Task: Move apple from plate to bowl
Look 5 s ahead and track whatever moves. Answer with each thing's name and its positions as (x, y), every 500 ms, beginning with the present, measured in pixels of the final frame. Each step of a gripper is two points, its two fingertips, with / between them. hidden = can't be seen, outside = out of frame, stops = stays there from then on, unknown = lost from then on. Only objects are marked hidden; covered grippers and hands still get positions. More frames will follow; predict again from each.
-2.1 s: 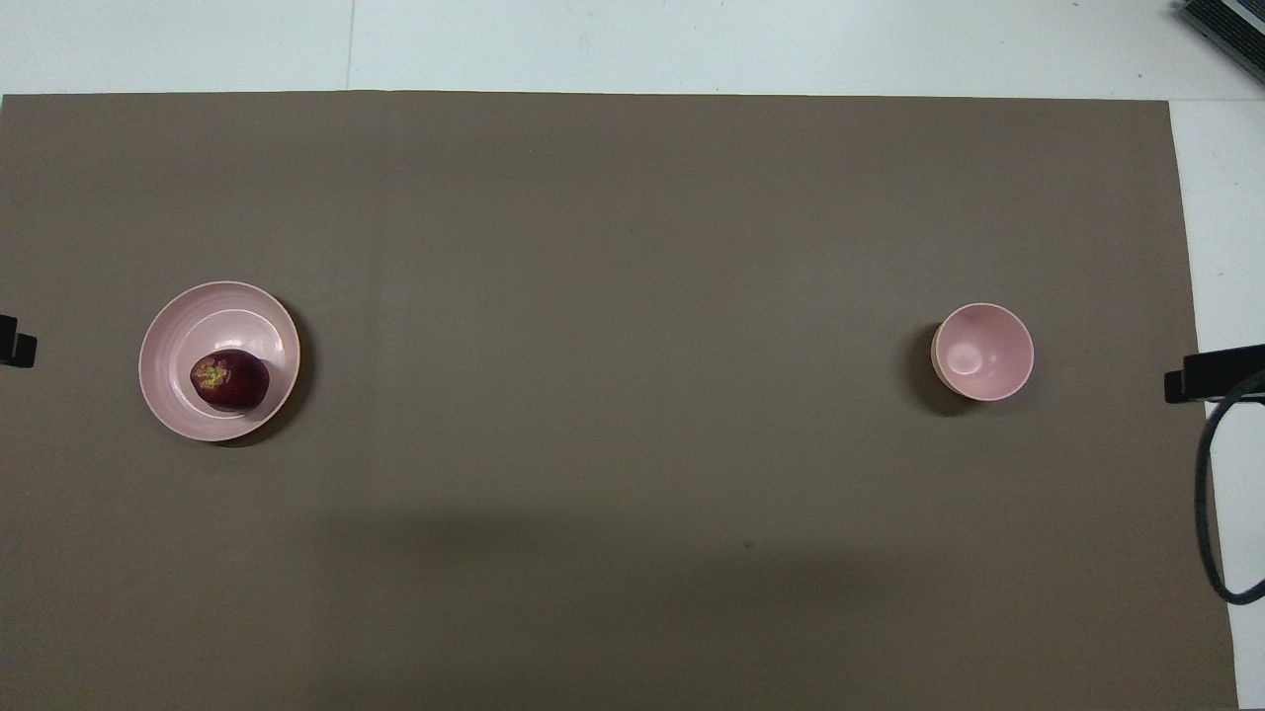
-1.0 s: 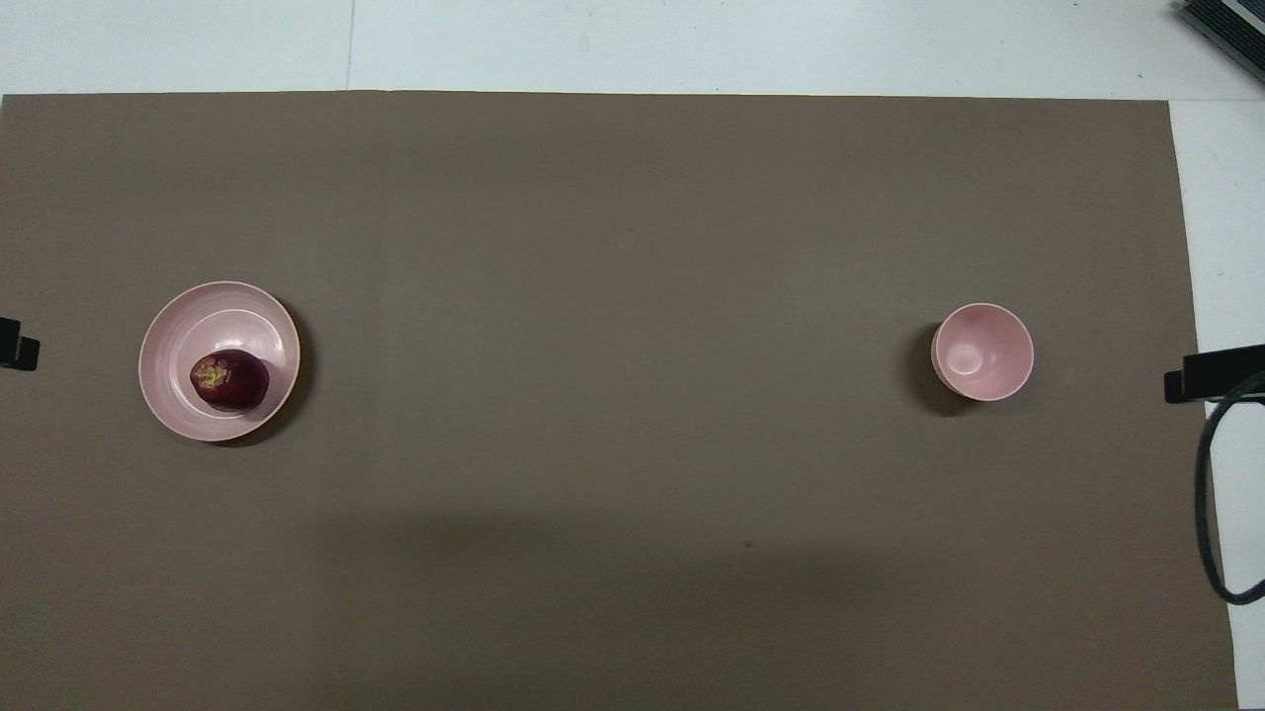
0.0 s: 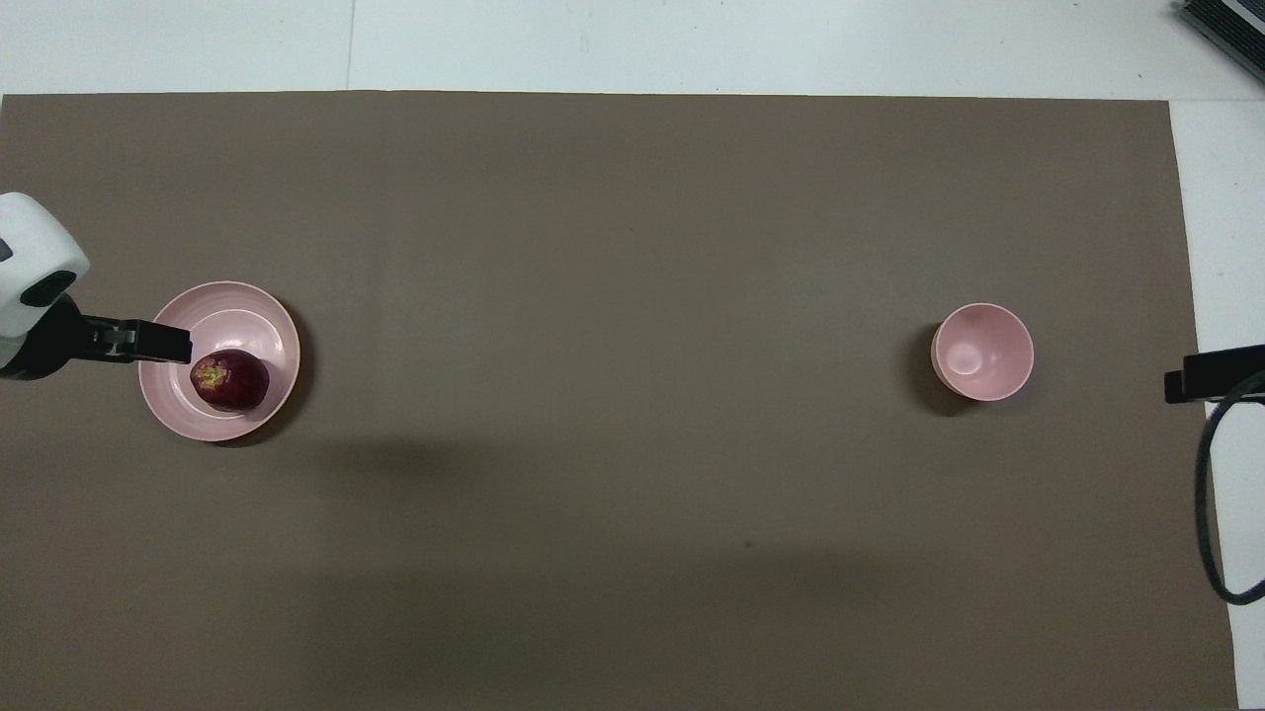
dark red apple: (229, 379) (229, 379) (229, 379) (229, 379) (263, 372) (320, 360) (385, 357) (482, 362) (547, 357) (607, 331) (633, 329)
robot's left gripper: (187, 351)/(92, 348) (225, 356)/(141, 352) (253, 375)/(177, 373) (253, 372)/(193, 371) (260, 349)/(205, 351) (323, 329)/(276, 338) (411, 337)/(372, 351) (499, 337)/(467, 359) (577, 323)/(543, 350) (626, 299)/(588, 327) (652, 308)/(612, 336)
robot's right gripper: outside/(1176, 387) outside/(1176, 387) outside/(1176, 387) outside/(1176, 388) outside/(1143, 392) (1075, 371)/(973, 357) (942, 374)/(862, 326) (808, 367)/(753, 287) (705, 348)/(681, 248) (667, 363)/(653, 265) (659, 374)/(645, 277)

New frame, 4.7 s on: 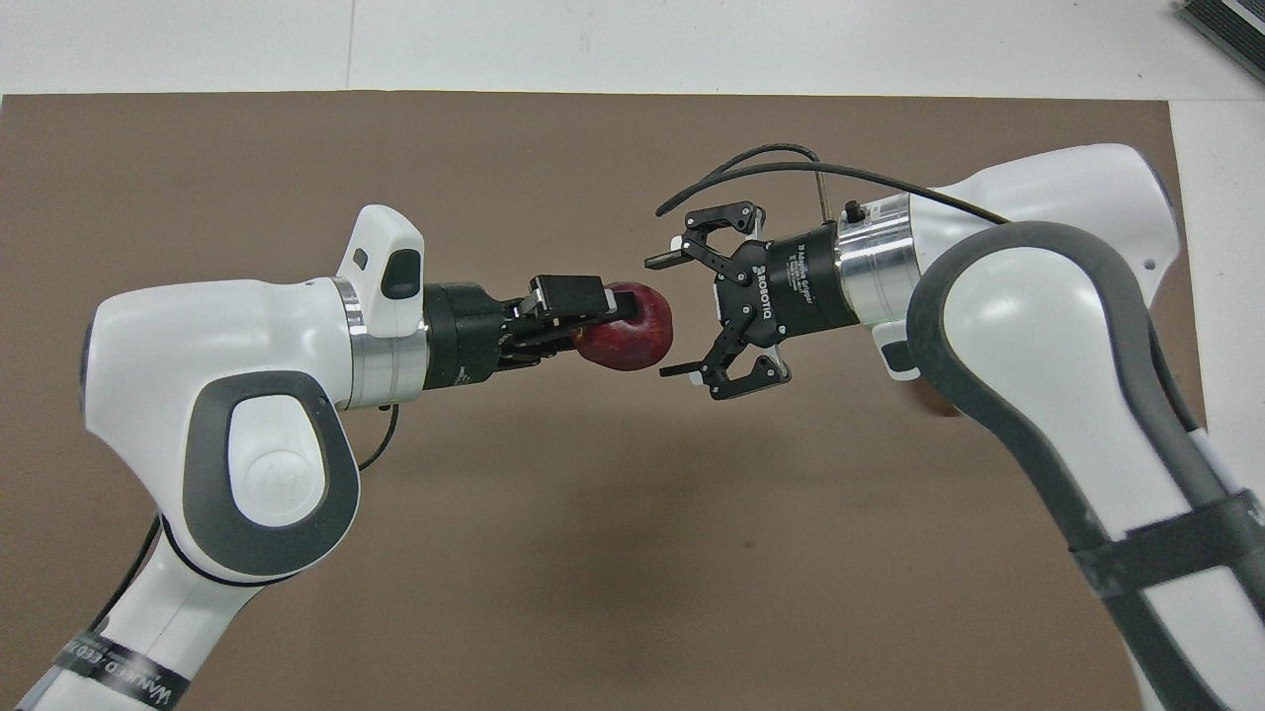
dark red apple: (625, 326) (642, 331) (648, 334) (648, 334) (666, 333) (722, 342) (843, 347) (951, 331) (984, 324) (984, 332) (984, 339)
robot's left gripper: (635, 302)/(597, 331) (657, 309)/(617, 337) (662, 309)/(622, 339) (662, 308)/(621, 337) (631, 287)/(570, 318) (506, 320)/(434, 332) (363, 302)/(279, 304) (219, 284)/(118, 278) (117, 349)/outside (81, 369)/outside (45, 372)/outside
robot's right gripper: (664, 368)/(650, 271) (652, 381)/(636, 284) (639, 380)/(625, 301) (639, 379)/(626, 300) (644, 383)/(628, 304) (717, 378)/(690, 307) (841, 372)/(789, 332) (989, 325)/(927, 322) (1008, 319)/(951, 326) (1010, 331)/(955, 339) (1007, 335)/(953, 344)

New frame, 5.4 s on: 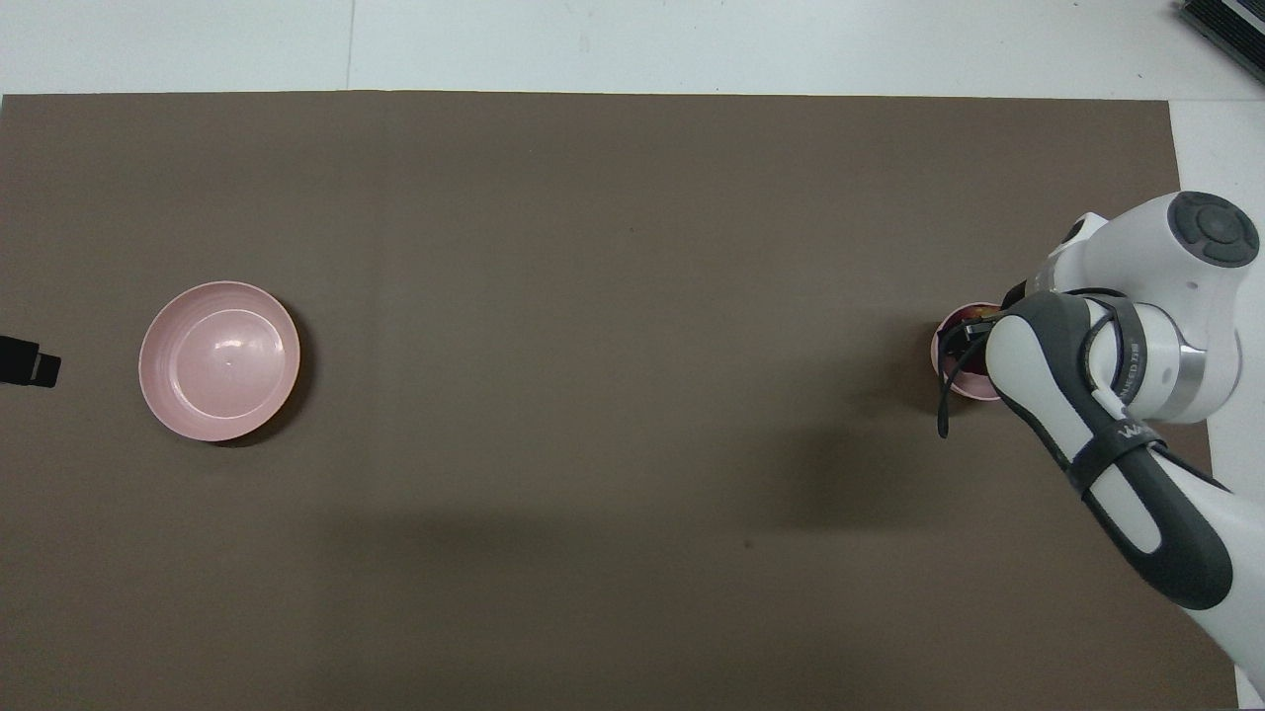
robot's right gripper: (1003, 338)/(949, 347) (999, 337)/(947, 346) (998, 338)/(946, 347) (1001, 338)/(944, 347) (1007, 336)/(942, 346) (1023, 318)/(953, 324) (1076, 327)/(990, 323) (1121, 346)/(1019, 340) (1255, 401)/(1129, 389) outside/(1147, 410) outside/(1181, 421)

